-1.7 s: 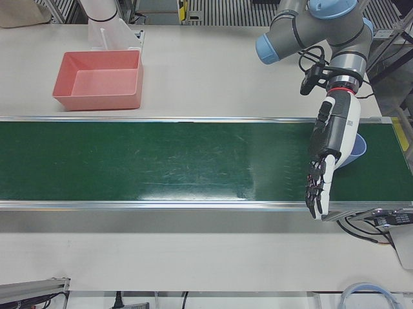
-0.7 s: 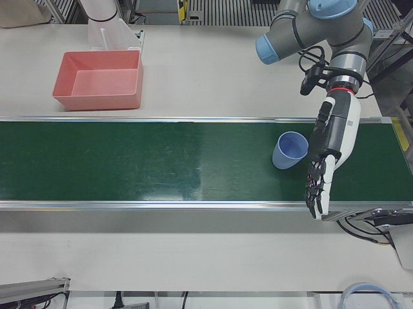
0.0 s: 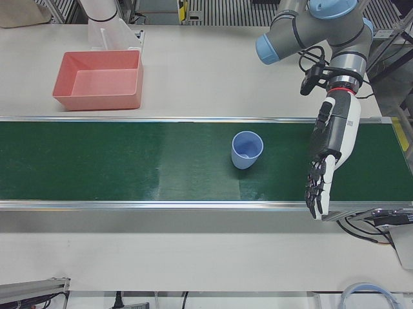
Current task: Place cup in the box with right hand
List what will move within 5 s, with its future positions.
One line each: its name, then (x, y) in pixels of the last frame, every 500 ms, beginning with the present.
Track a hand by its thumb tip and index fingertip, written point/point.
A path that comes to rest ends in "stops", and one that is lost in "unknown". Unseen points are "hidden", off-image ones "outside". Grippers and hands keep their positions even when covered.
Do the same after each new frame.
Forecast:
blue plastic cup: (247, 150) (215, 150) (184, 149) (153, 149) (121, 149) (90, 149) (61, 149) (34, 149) (15, 149) (0, 149) hidden

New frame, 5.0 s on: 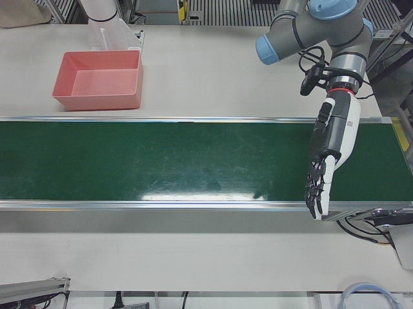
blue plastic cup: hidden hidden hidden hidden hidden hidden hidden hidden (81, 86) (106, 80) (123, 77)
left robot hand: outside outside outside outside outside outside outside outside (59, 30)/(63, 75) (32, 27)/(32, 77) outside

